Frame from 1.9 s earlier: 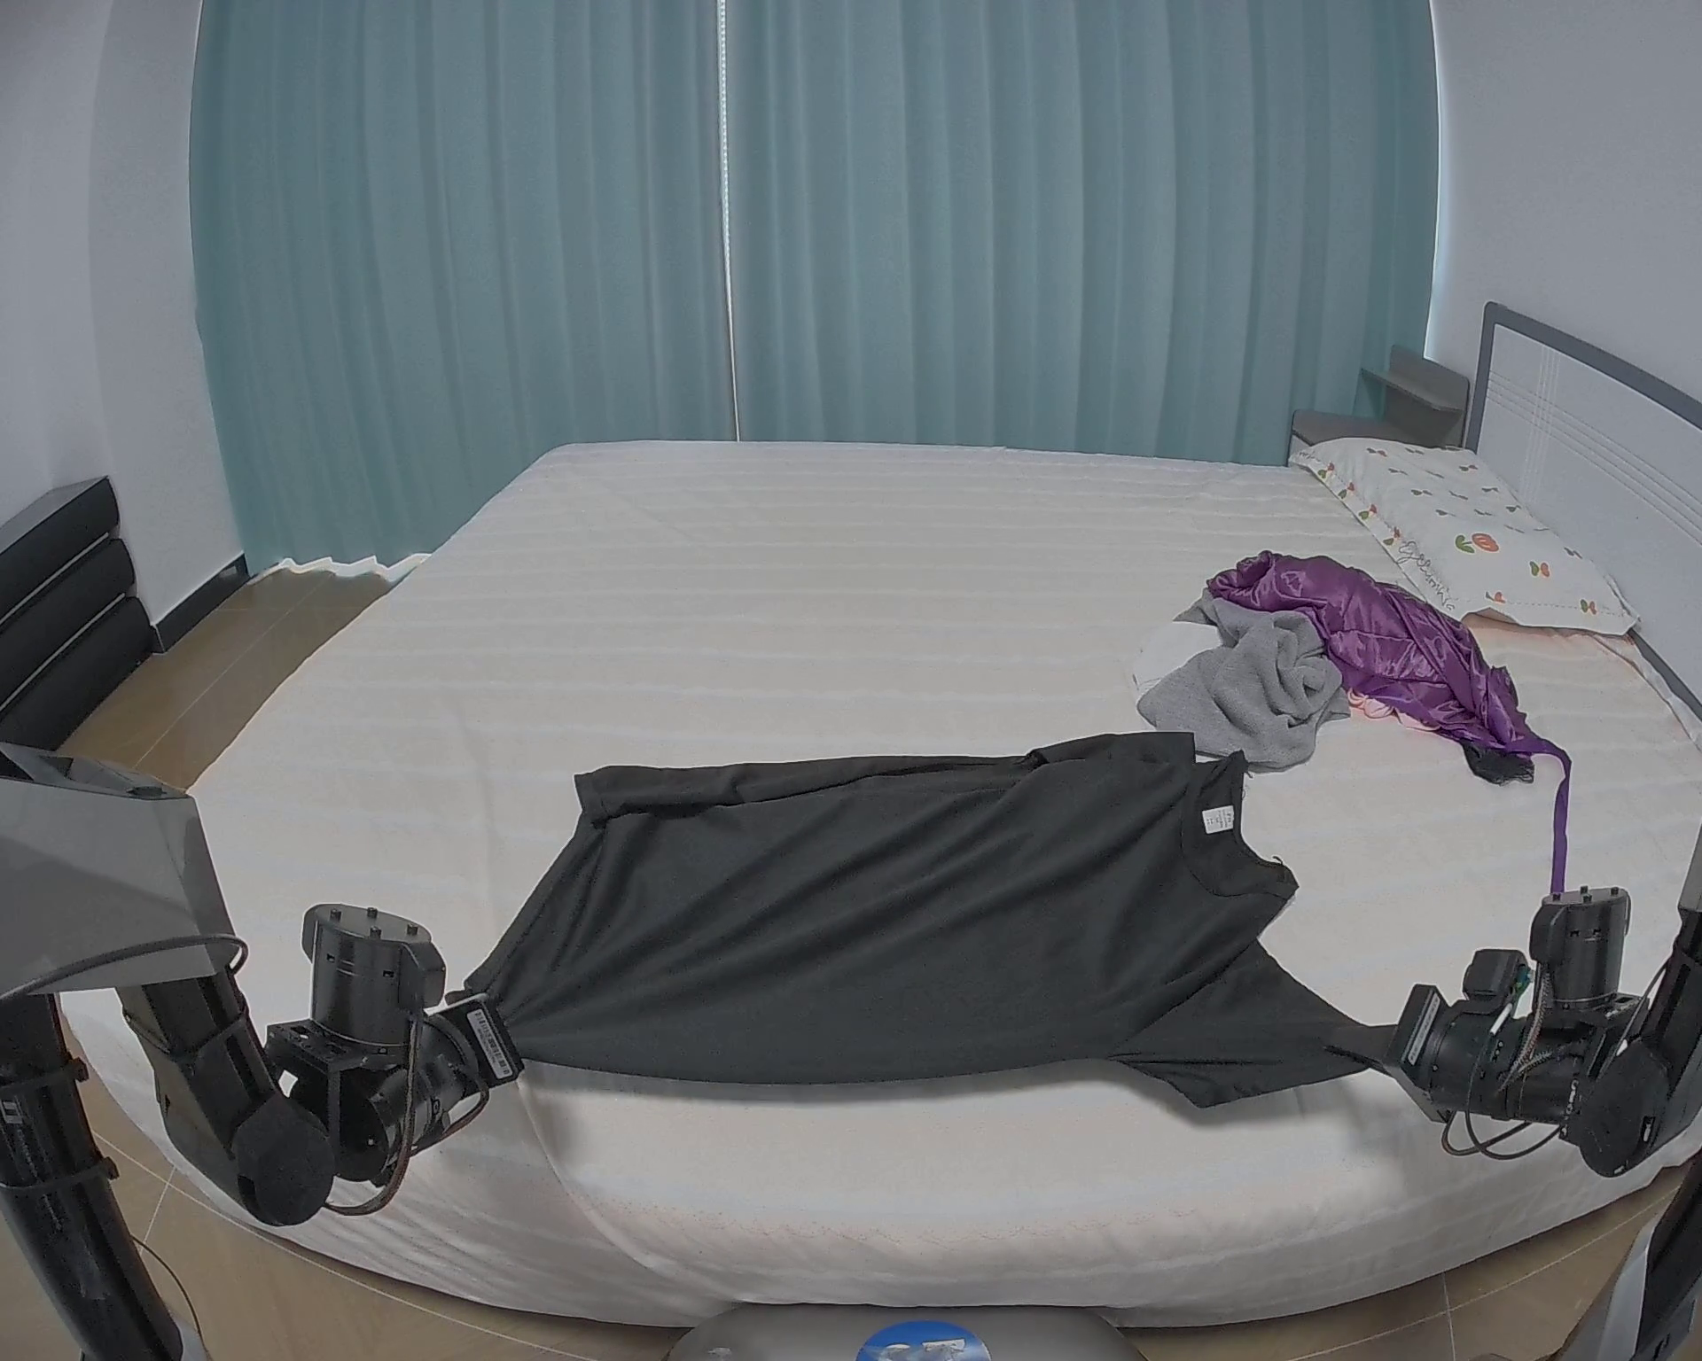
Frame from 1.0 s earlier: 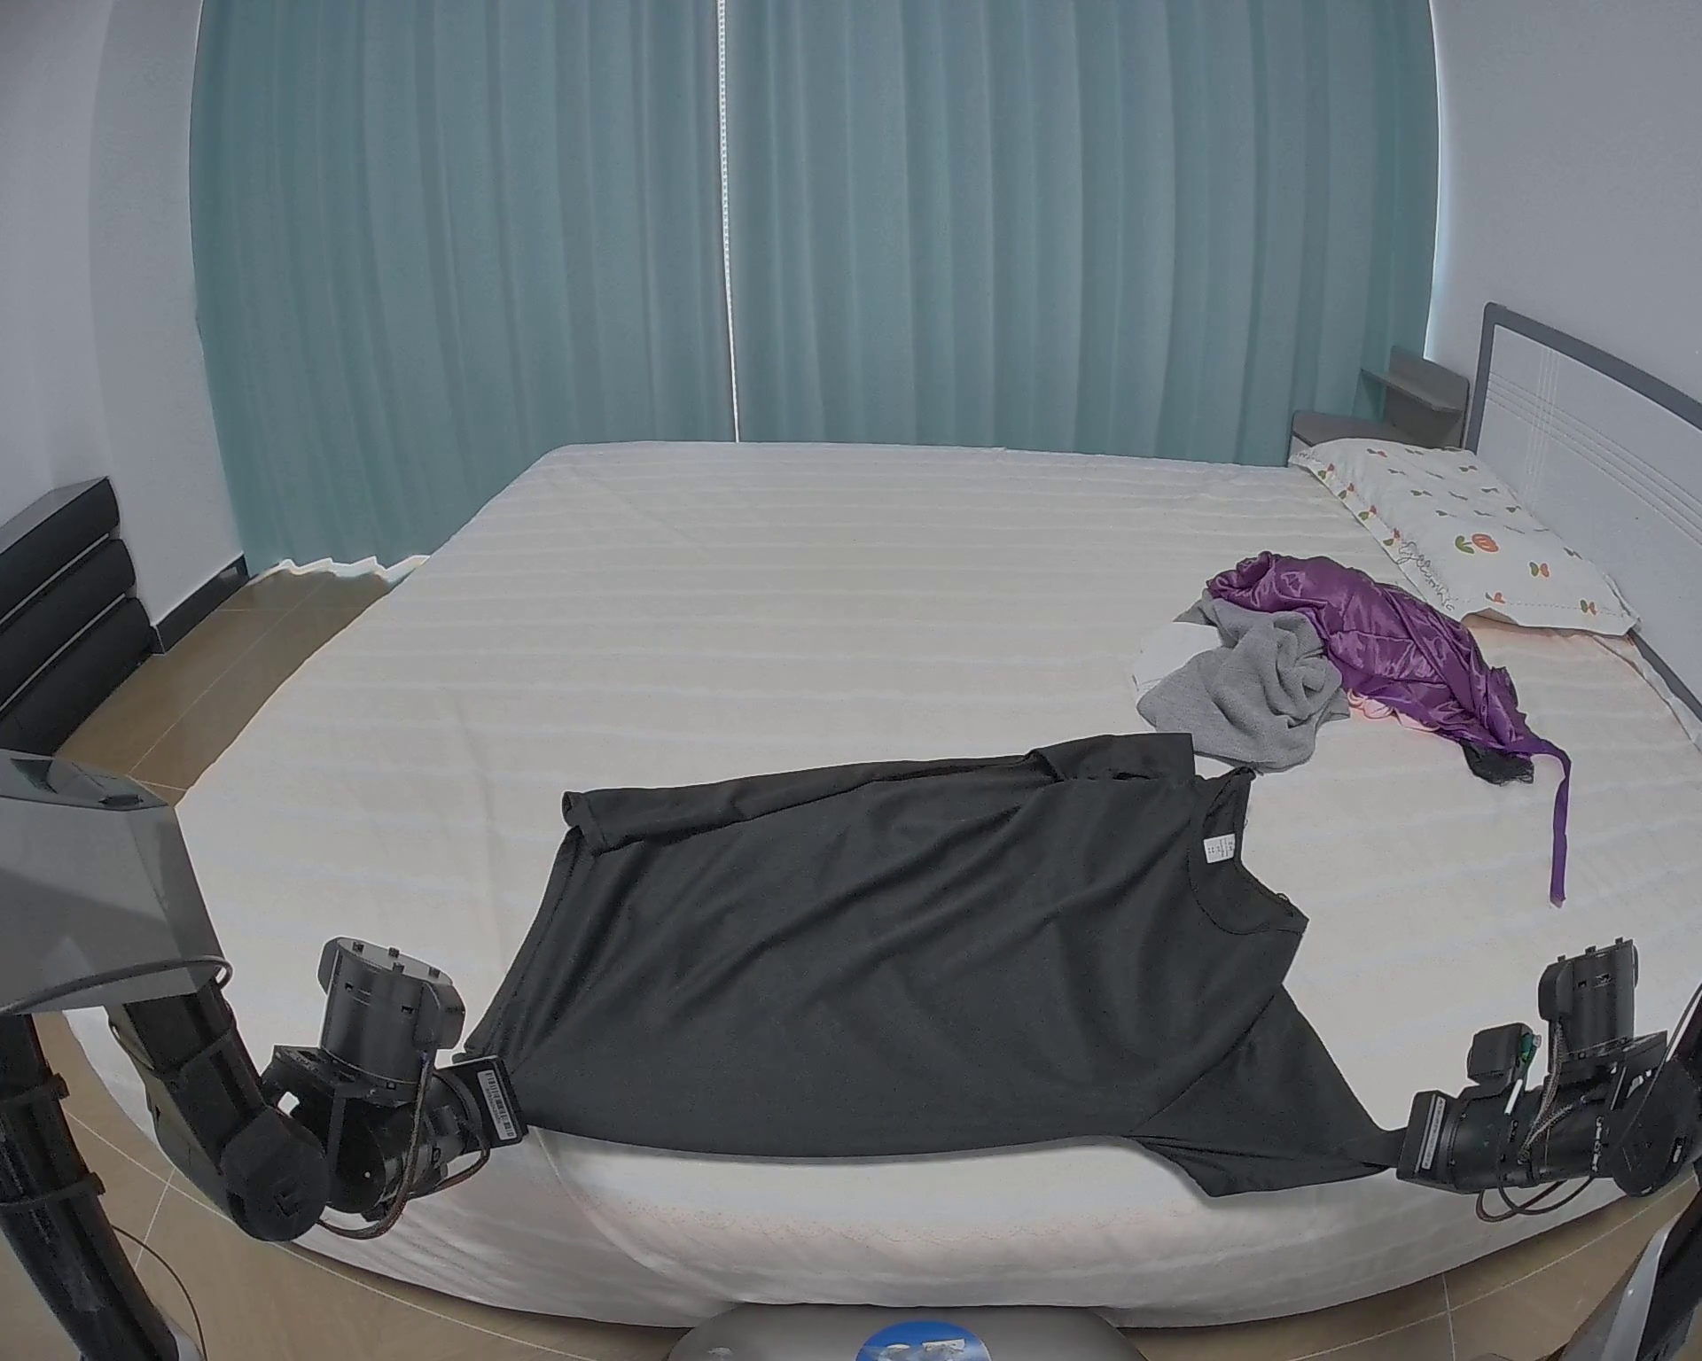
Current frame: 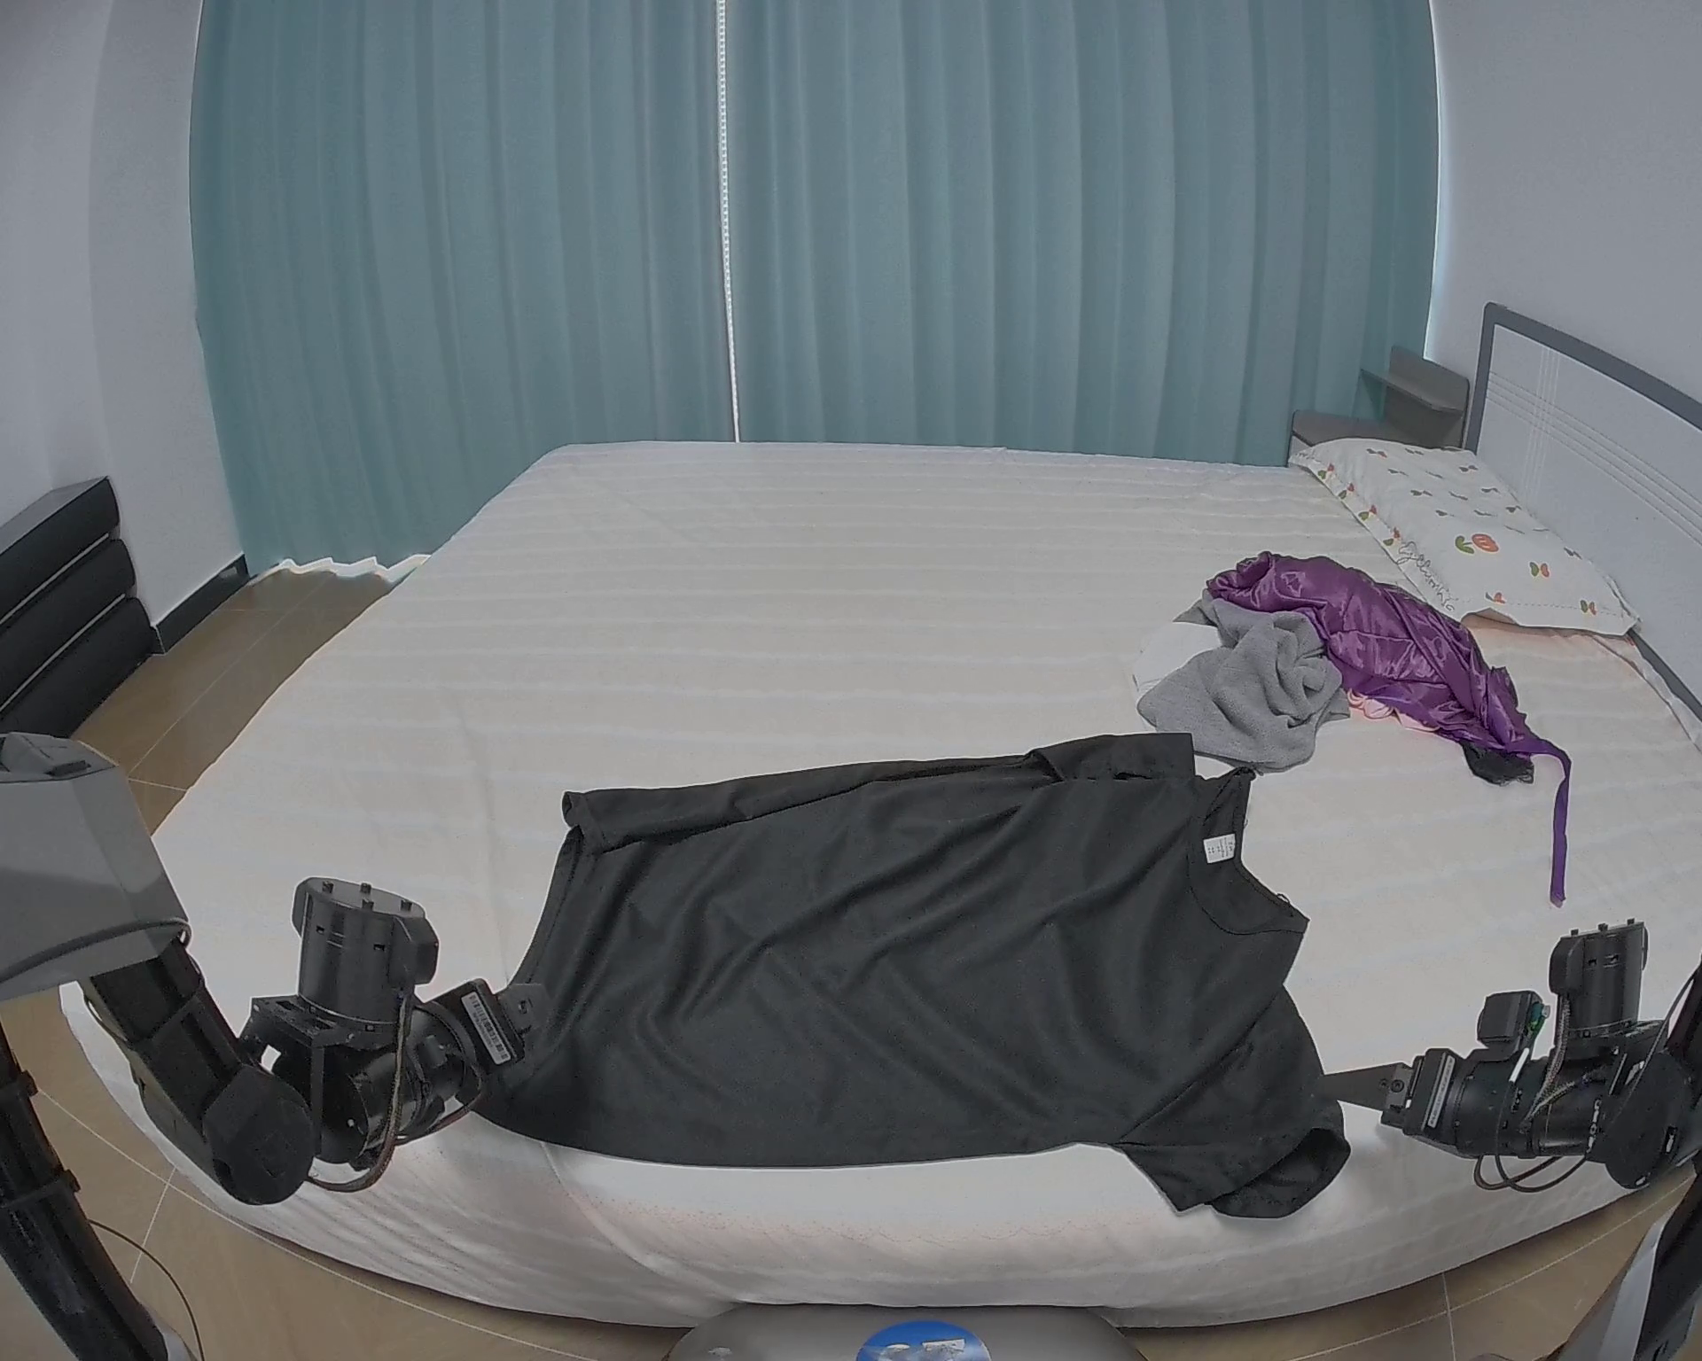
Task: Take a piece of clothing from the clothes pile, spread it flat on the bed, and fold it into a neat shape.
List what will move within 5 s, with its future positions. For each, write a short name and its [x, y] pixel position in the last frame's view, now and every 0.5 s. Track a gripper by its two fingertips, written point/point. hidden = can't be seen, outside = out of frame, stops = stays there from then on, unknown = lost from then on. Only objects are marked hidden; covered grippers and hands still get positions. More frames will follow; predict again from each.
black T-shirt: [933, 976] [933, 976] [933, 976] [933, 976] [933, 976] [939, 976] [950, 980] [952, 981] [952, 981] [949, 965] [951, 943]
robot's left gripper: [427, 1044]/[536, 993] [422, 1023]/[527, 966] [425, 1026]/[531, 969] [424, 1025]/[530, 968] [424, 1025]/[530, 968] [426, 1030]/[532, 974] [427, 1033]/[534, 978] [429, 1035]/[537, 980] [462, 1060]/[561, 994] [483, 1083]/[577, 1011] [487, 1102]/[581, 1034]
robot's right gripper: [1321, 1086]/[1387, 1116] [1342, 1082]/[1402, 1121] [1336, 1053]/[1396, 1097] [1280, 1031]/[1345, 1072] [1285, 1054]/[1303, 1064] [1330, 1087]/[1335, 1089] [1361, 1131]/[1365, 1133] [1330, 1111]/[1400, 1135] [1331, 1040]/[1383, 1096] [1326, 1037]/[1366, 1111] [1326, 1030]/[1366, 1102]

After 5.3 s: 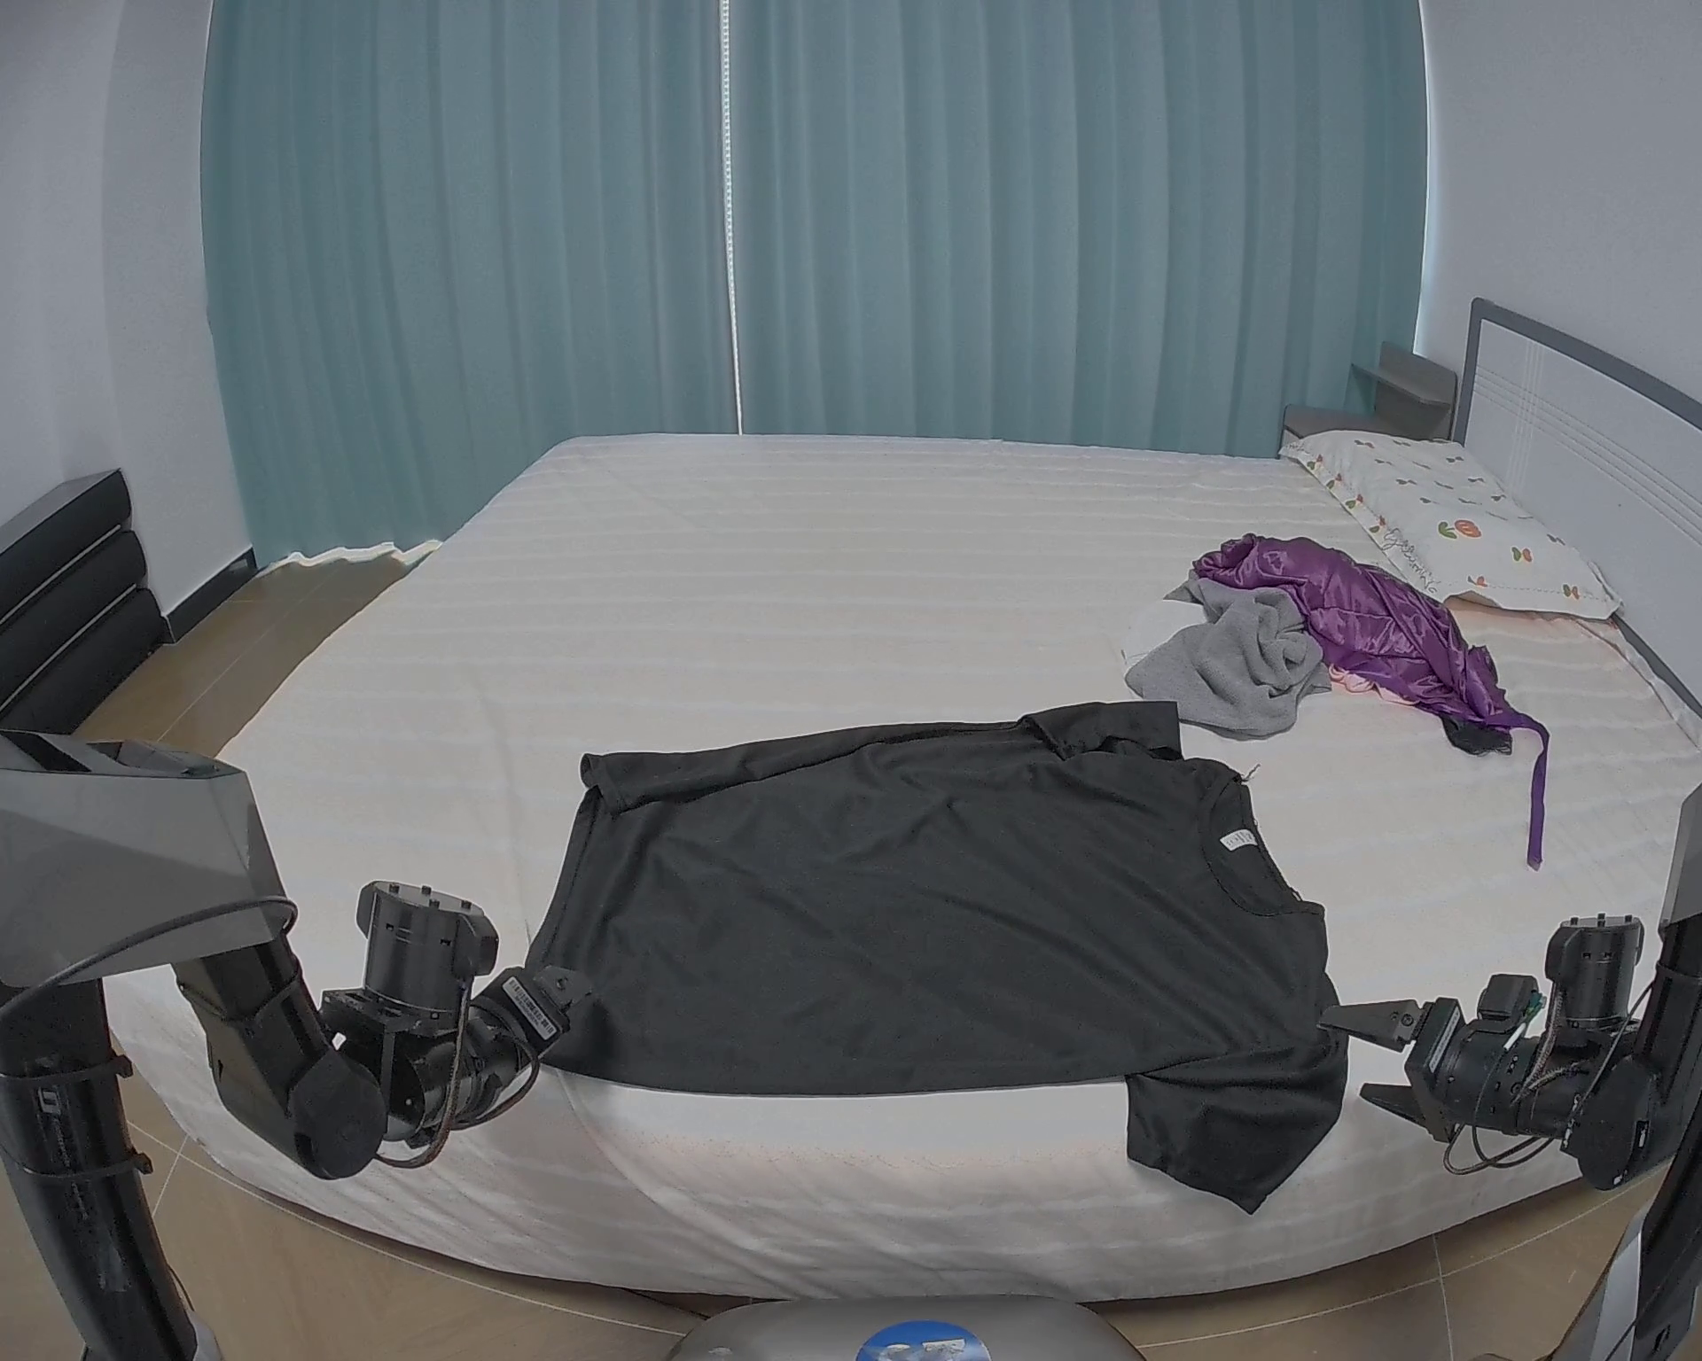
robot's left gripper: [493, 1057]/[578, 981] [493, 1018]/[497, 1013] [450, 1051]/[456, 1048] stops
robot's right gripper: [1326, 1020]/[1366, 1089] [1331, 1024]/[1375, 1093] [1342, 1021]/[1394, 1083] [1284, 1053]/[1346, 1104] [1246, 1085]/[1315, 1126] [1336, 1032]/[1407, 1069] [1380, 1040]/[1436, 1078] [1421, 1076]/[1425, 1079] [1439, 1065]/[1451, 1072] [1400, 993]/[1458, 1046] [1293, 1083]/[1354, 1115]

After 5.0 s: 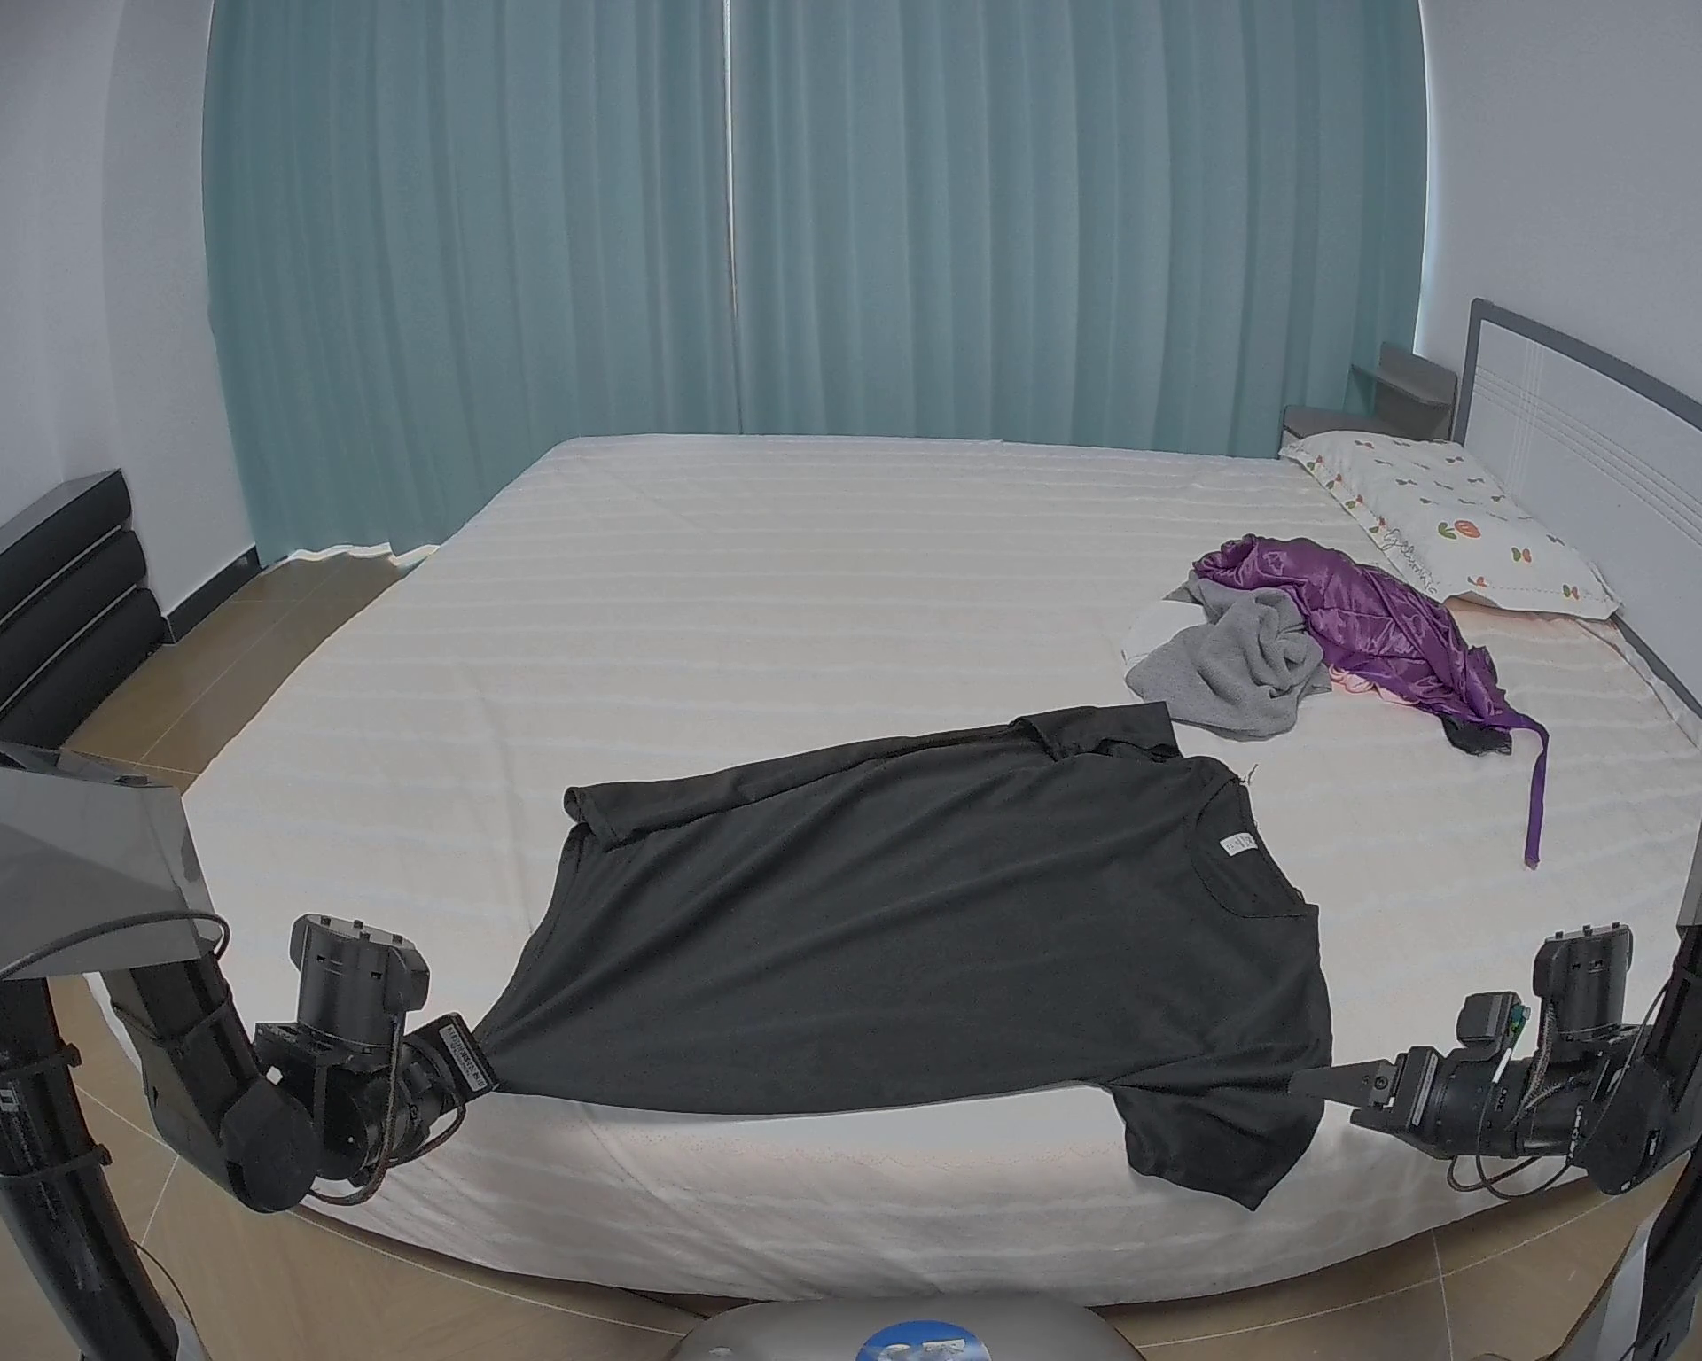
black T-shirt: [933, 938] [933, 938] [934, 939] [936, 945] [934, 956] [933, 962] [936, 962] [948, 974] [967, 1004] [973, 1042] [973, 1042]
robot's left gripper: [445, 1059]/[451, 1055] [450, 1060]/[456, 1057] [450, 1061]/[455, 1059] [443, 1071]/[448, 1069] [446, 1090]/[452, 1088] [424, 1103]/[526, 1054] [422, 1053]/[513, 984] [421, 1044]/[512, 974] [426, 1043]/[517, 973] [431, 1031]/[521, 961] [477, 929]/[566, 857]
robot's right gripper: [1296, 1082]/[1356, 1116] [1254, 1096]/[1322, 1118] [1296, 1123]/[1300, 1124] [1332, 1143]/[1336, 1144] [1338, 1155]/[1343, 1155] [1304, 1107]/[1369, 1136] [1311, 1060]/[1365, 1112] [1311, 1060]/[1365, 1111] [1311, 1056]/[1365, 1108] [1312, 1056]/[1366, 1109] [1316, 1033]/[1366, 1090]

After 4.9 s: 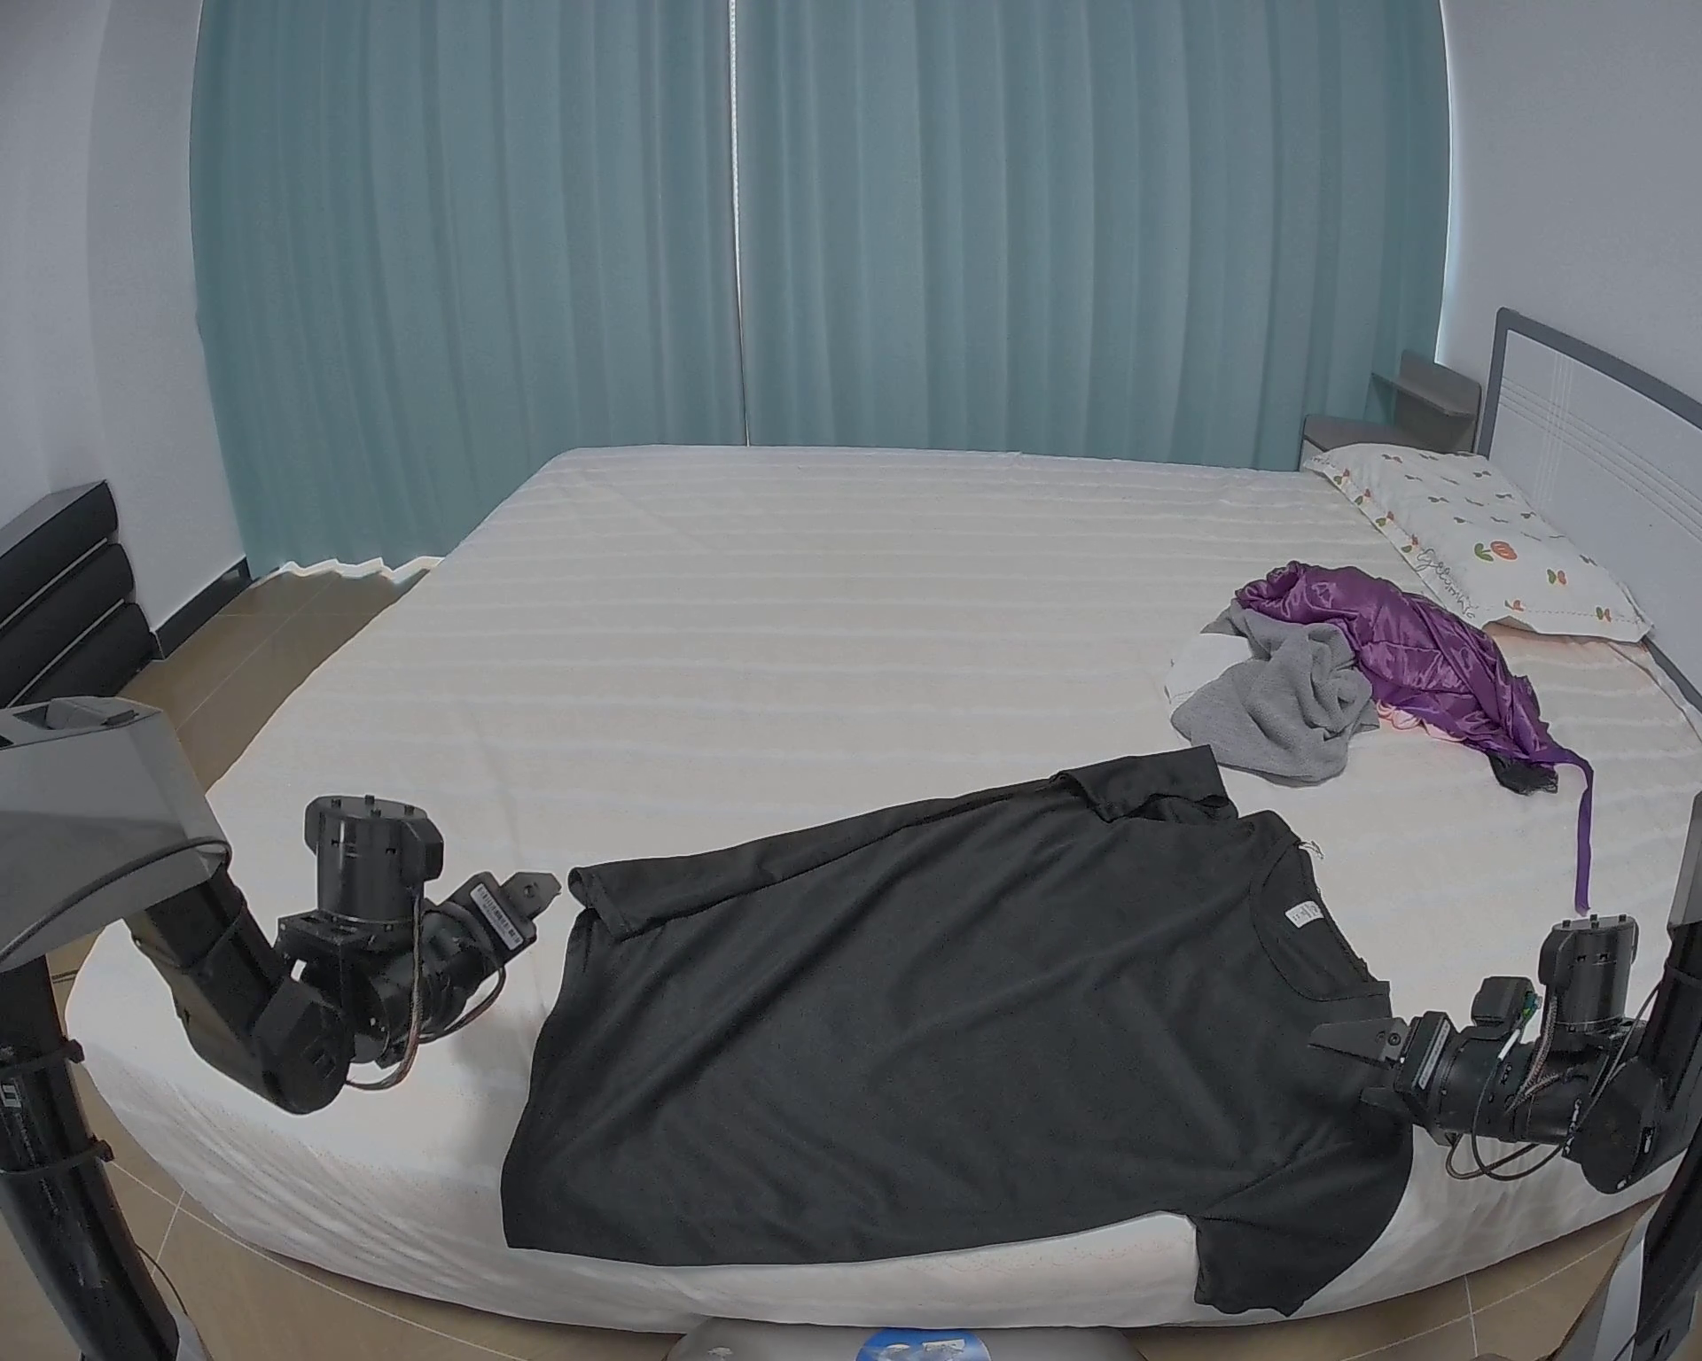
black T-shirt: [973, 1042] [973, 1042] [973, 1042] [971, 1040] [964, 1033] [957, 1026] [955, 1024] stops
robot's left gripper: [460, 952]/[549, 880] [549, 872]/[637, 803] [607, 913]/[692, 835] [636, 935]/[724, 862] [576, 787]/[631, 695] [549, 792]/[593, 701] [566, 825]/[620, 742] [579, 819]/[609, 780] [558, 745]/[562, 740] [543, 718]/[547, 714] [549, 732]/[553, 728]
robot's right gripper: [1315, 1039]/[1366, 1095] [1314, 1019]/[1366, 1075] [1299, 1031]/[1350, 1093] [1295, 1037]/[1345, 1098] [1290, 1041]/[1341, 1101] [1288, 1049]/[1341, 1109] [1286, 1052]/[1340, 1112] [1282, 1054]/[1336, 1113] [1288, 994]/[1343, 1053] [1263, 840]/[1319, 902] [1196, 747]/[1259, 808]

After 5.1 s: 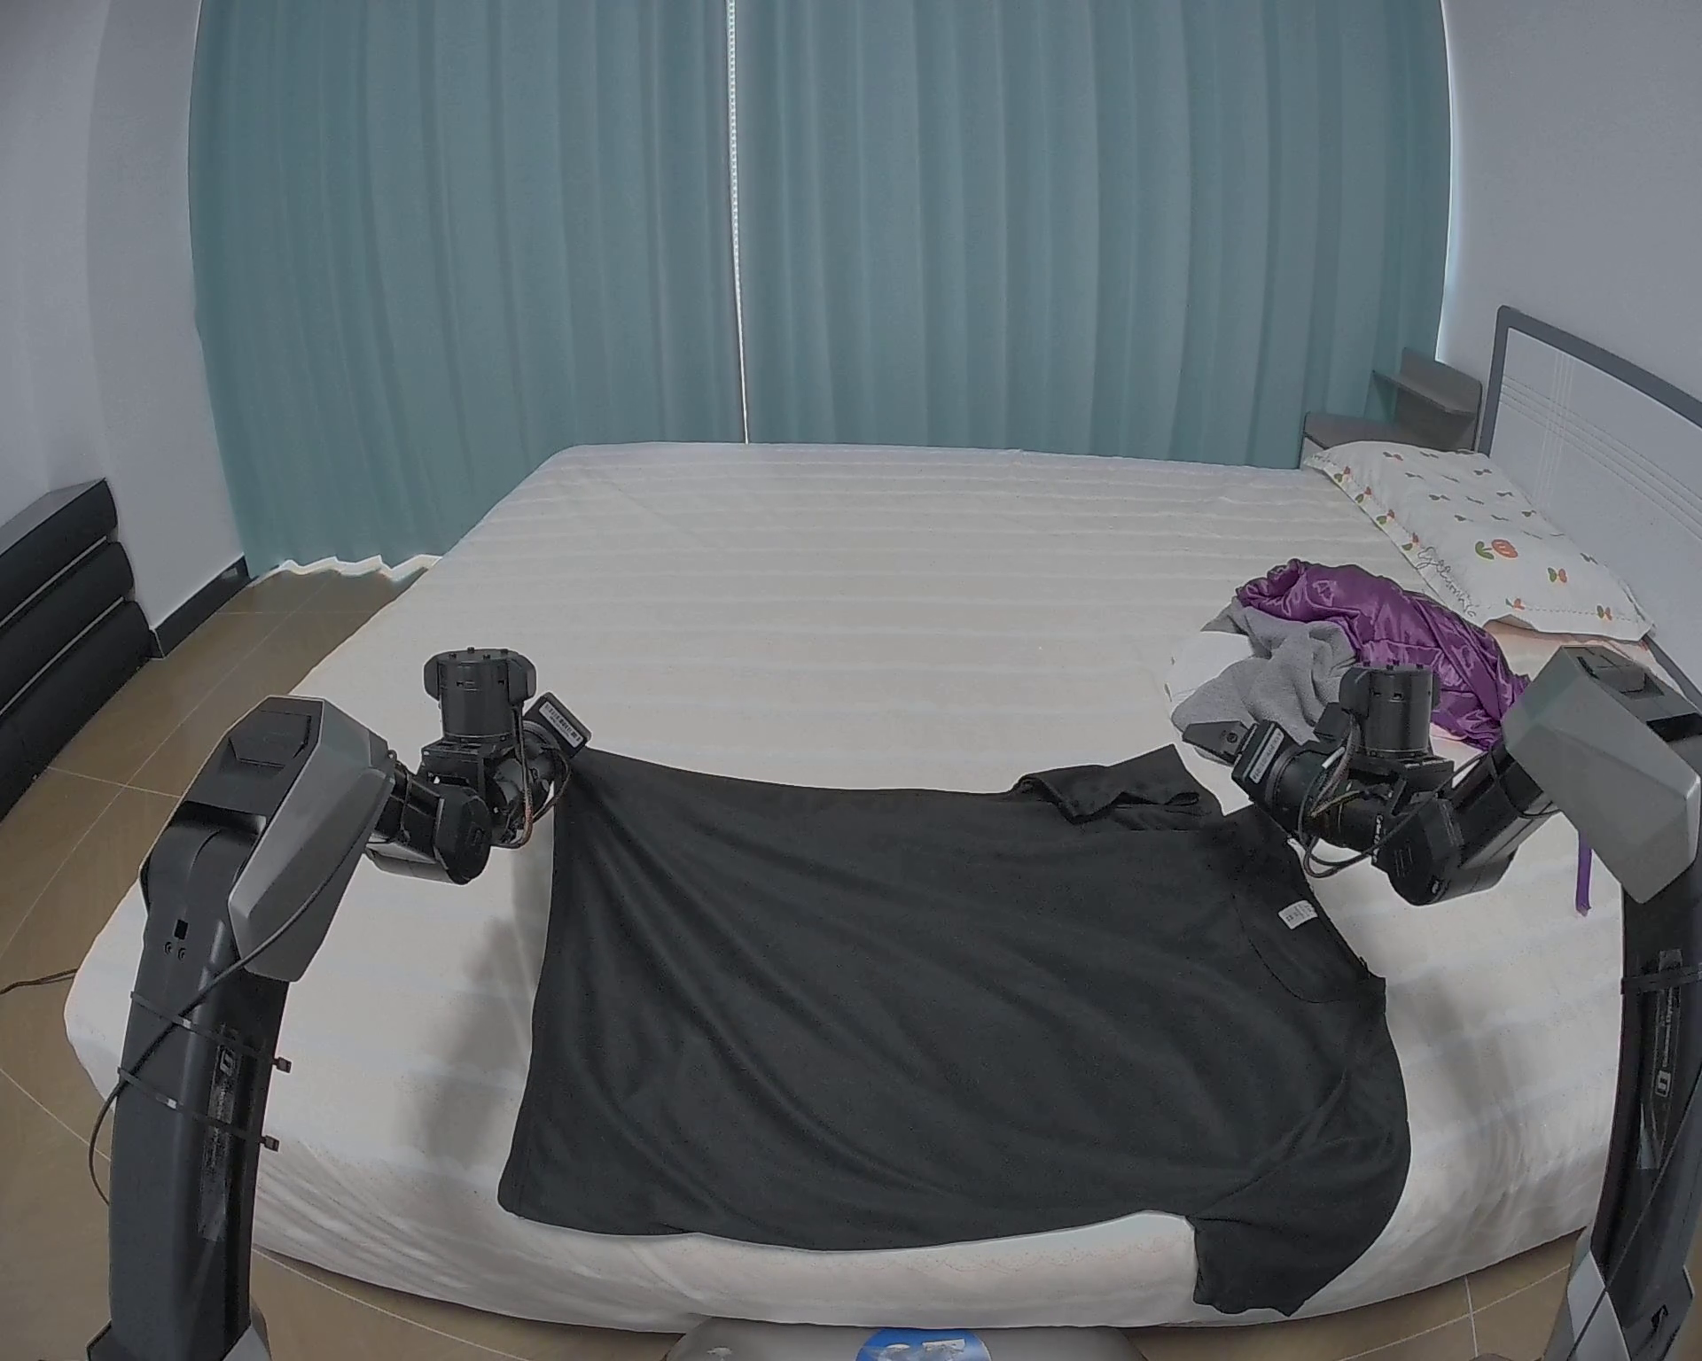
black T-shirt: [949, 1013] [949, 1015] [949, 1015] [952, 1011] [956, 995] [960, 986] [963, 978] [965, 989] stops
robot's left gripper: [549, 738]/[553, 734] [555, 749]/[559, 745] [558, 752]/[561, 748] [557, 742]/[561, 738] [561, 713]/[565, 710] [568, 712]/[572, 709] [574, 707]/[578, 703] [589, 725]/[592, 721] [572, 766]/[631, 714] [527, 768]/[596, 703] [472, 855]/[546, 781]
robot's right gripper: [1188, 737]/[1252, 796] [1201, 750]/[1265, 804] [1234, 798]/[1253, 815] [1269, 789]/[1272, 792] [1293, 746]/[1295, 750] [1302, 723]/[1305, 727] [1304, 708]/[1307, 712] [1295, 722]/[1298, 726] [1260, 724]/[1298, 772] [1271, 739]/[1321, 809] [1291, 830]/[1341, 903]

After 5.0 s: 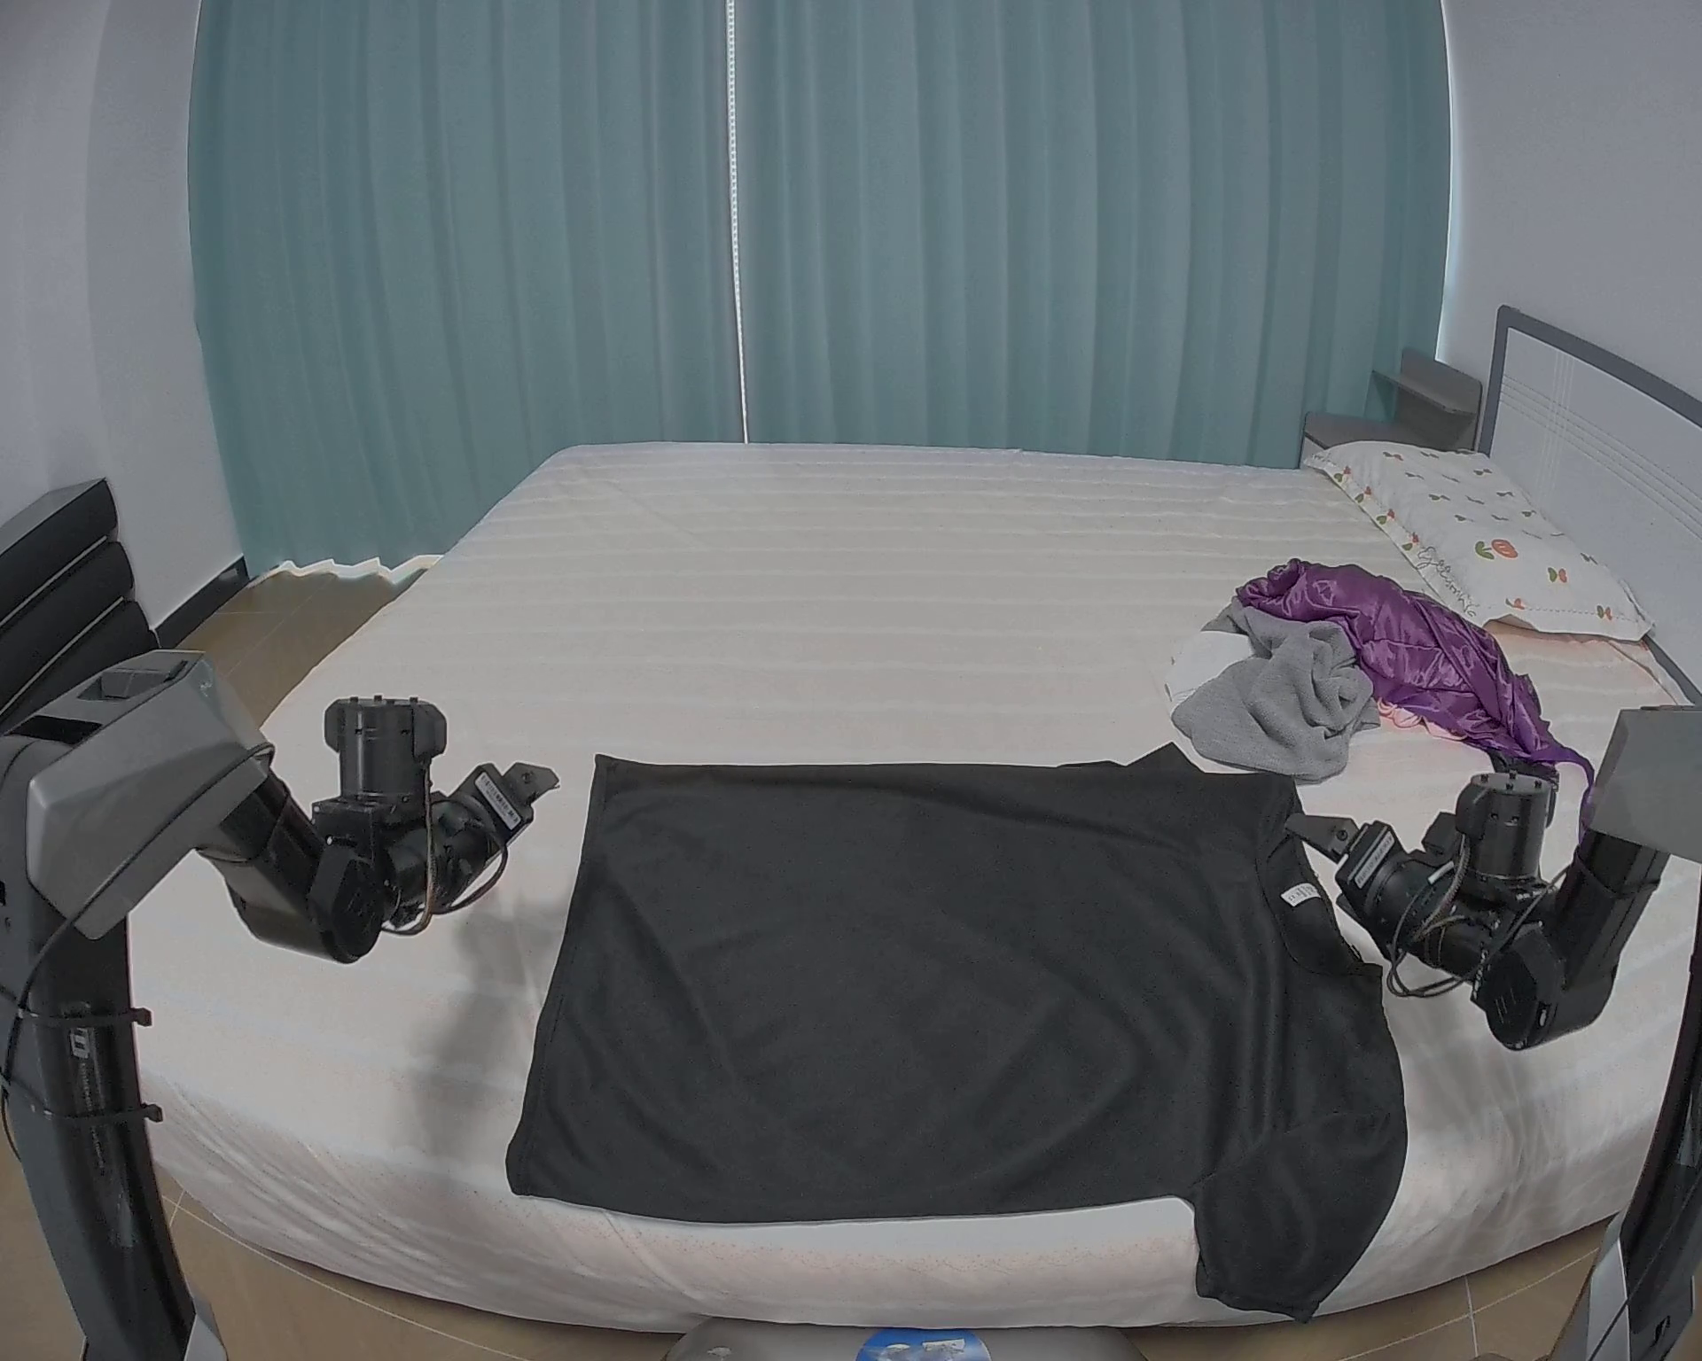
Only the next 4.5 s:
black T-shirt: [963, 997] [960, 981] [952, 957] [933, 964] [913, 971] stops
robot's left gripper: [472, 855]/[546, 781] [459, 994]/[527, 905] [471, 1001]/[535, 905] [474, 1002]/[538, 906] [475, 1018]/[538, 925] [449, 1073]/[525, 1004] [444, 1122]/[527, 1062] [457, 1113]/[462, 1110] [447, 1124]/[452, 1121] [427, 1149]/[516, 1098]
robot's right gripper: [1291, 830]/[1341, 903] [1302, 976]/[1344, 1054] [1296, 1007]/[1340, 1084] [1292, 1014]/[1337, 1091] stops

